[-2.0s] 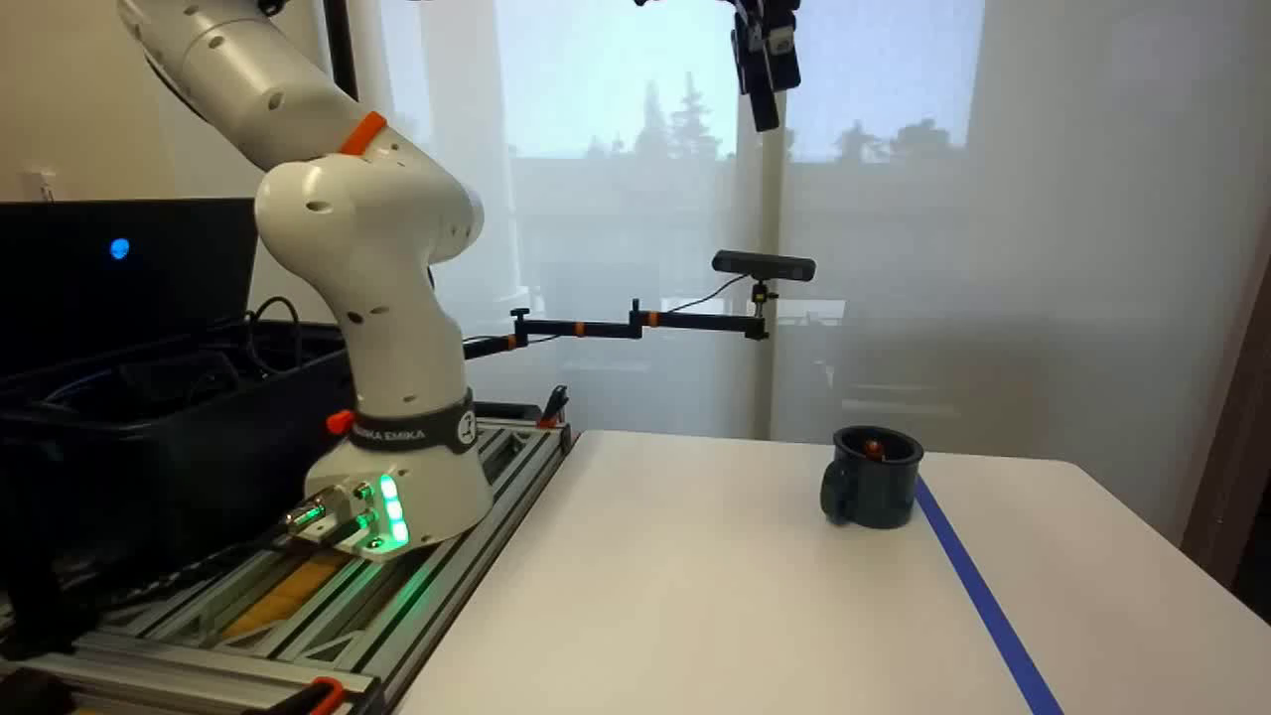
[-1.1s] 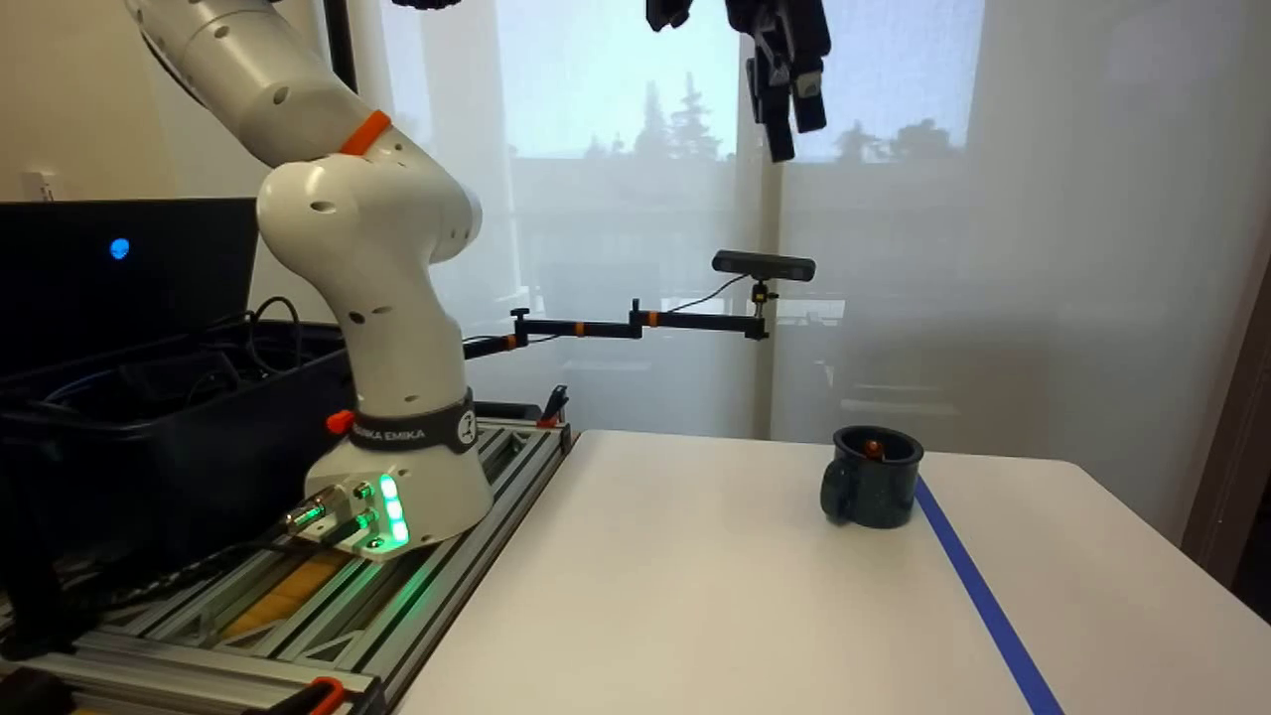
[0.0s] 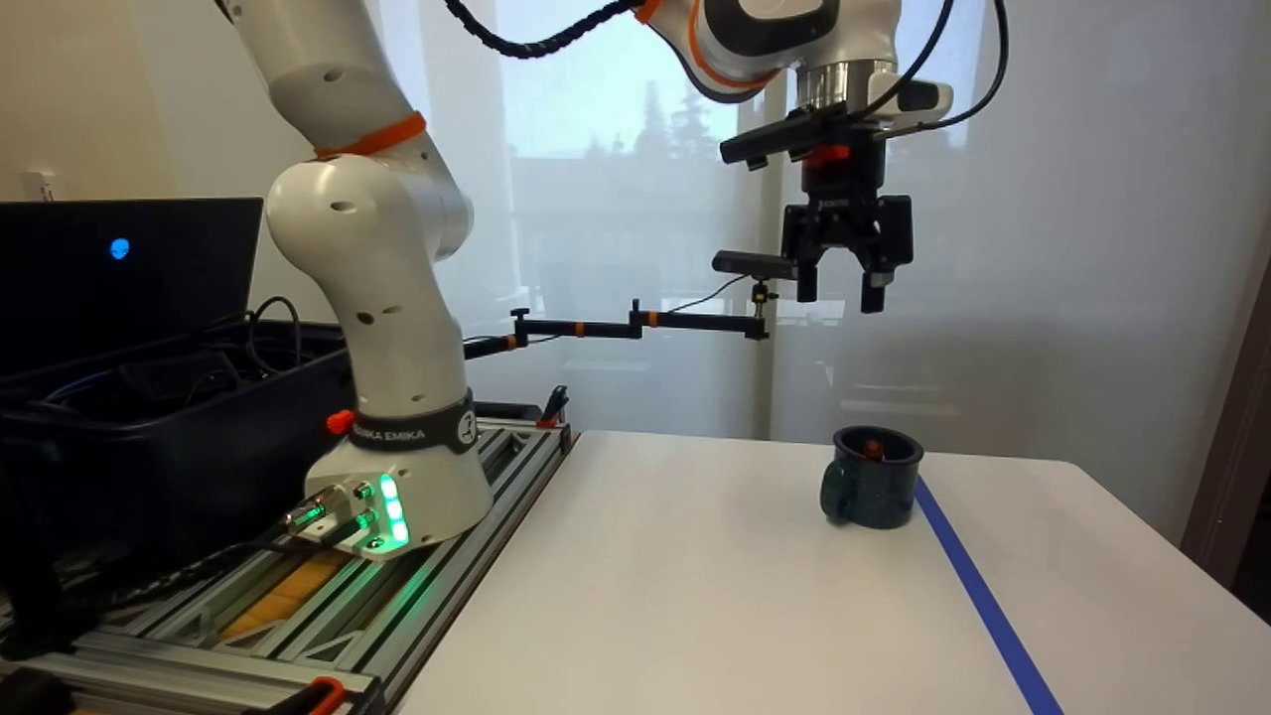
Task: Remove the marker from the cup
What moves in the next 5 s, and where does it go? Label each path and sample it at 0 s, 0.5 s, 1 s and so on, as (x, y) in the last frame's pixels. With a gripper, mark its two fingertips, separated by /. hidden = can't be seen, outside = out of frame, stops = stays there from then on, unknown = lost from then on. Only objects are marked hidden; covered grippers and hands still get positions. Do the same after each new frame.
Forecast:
gripper: (871, 312)/(809, 303) (890, 318)/(819, 309) (913, 363)/(834, 348) (924, 395)/(847, 379) (942, 426)/(862, 410) (924, 449)/(849, 430) (923, 448)/(860, 434) (920, 444)/(861, 432) (903, 439)/(854, 427) (899, 448)/(847, 435) (890, 457)/(841, 444)

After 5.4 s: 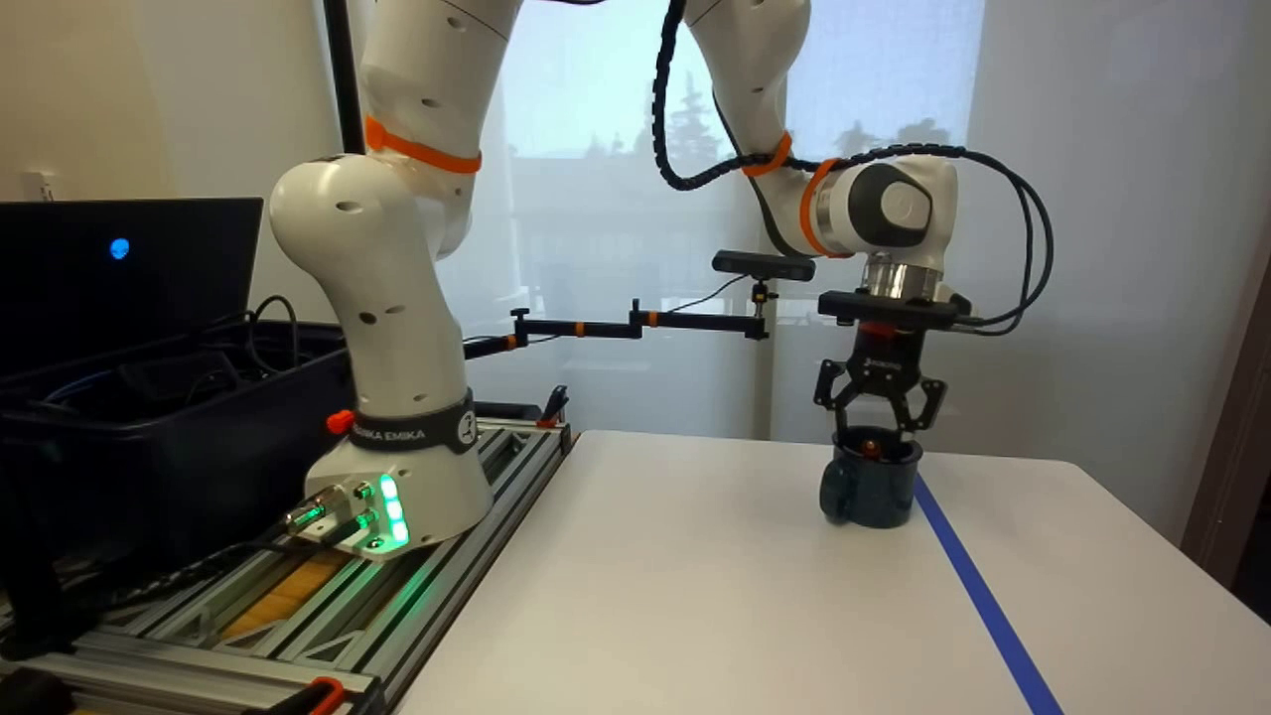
brown Expo marker: (880, 477) (883, 477) (885, 478) (888, 479) (888, 479) (889, 476) (917, 444) (944, 411) (963, 396) (922, 485) (862, 546)
gripper: (894, 459)/(842, 445) (900, 470)/(848, 455) (906, 469)/(864, 458) (892, 467)/(877, 463) (894, 469)/(875, 464) (892, 471)/(876, 466) (898, 424)/(881, 421) (931, 348)/(912, 347) (980, 401)/(959, 399) (928, 493)/(912, 486) (872, 550)/(858, 540)

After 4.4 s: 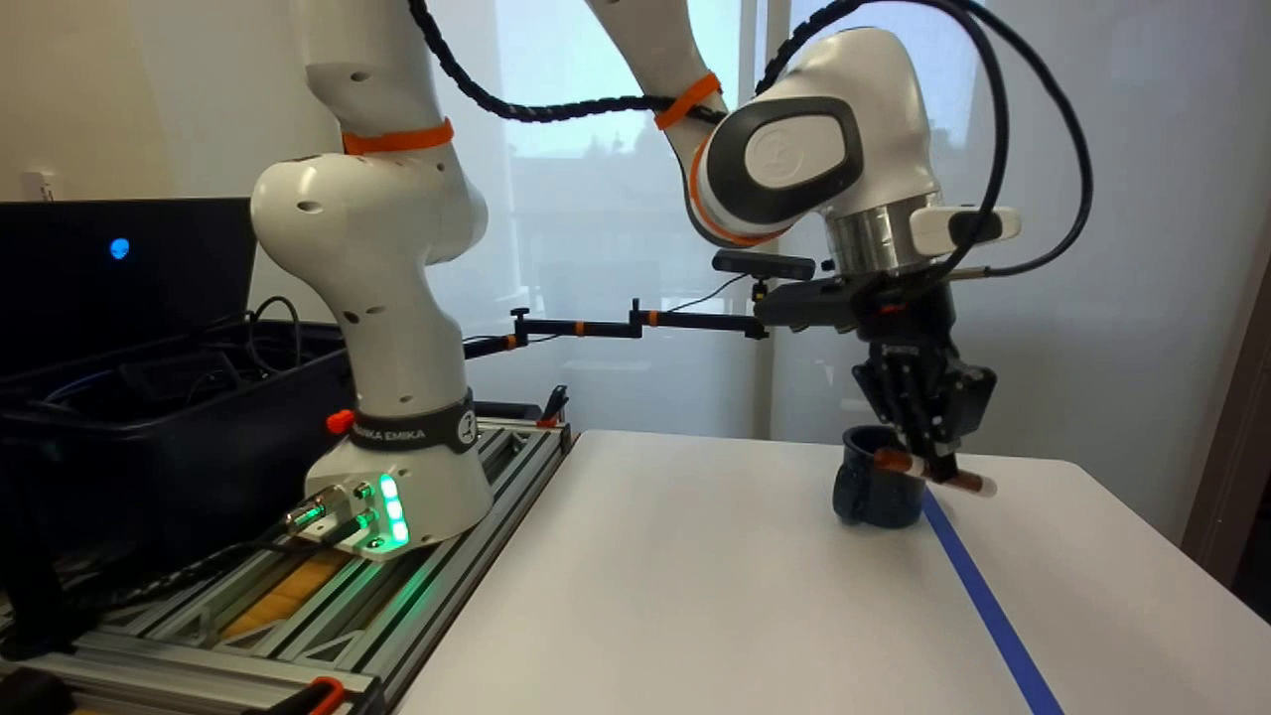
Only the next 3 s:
brown Expo marker: (935, 473) (866, 534) (860, 592) (841, 633) (844, 643) (851, 658) (866, 678)
gripper: (946, 477)/(928, 471) (873, 541)/(859, 532) (869, 598)/(856, 586) (843, 640)/(832, 627) (871, 637)/(842, 605) (896, 589)/(852, 538) (888, 555)/(871, 509)

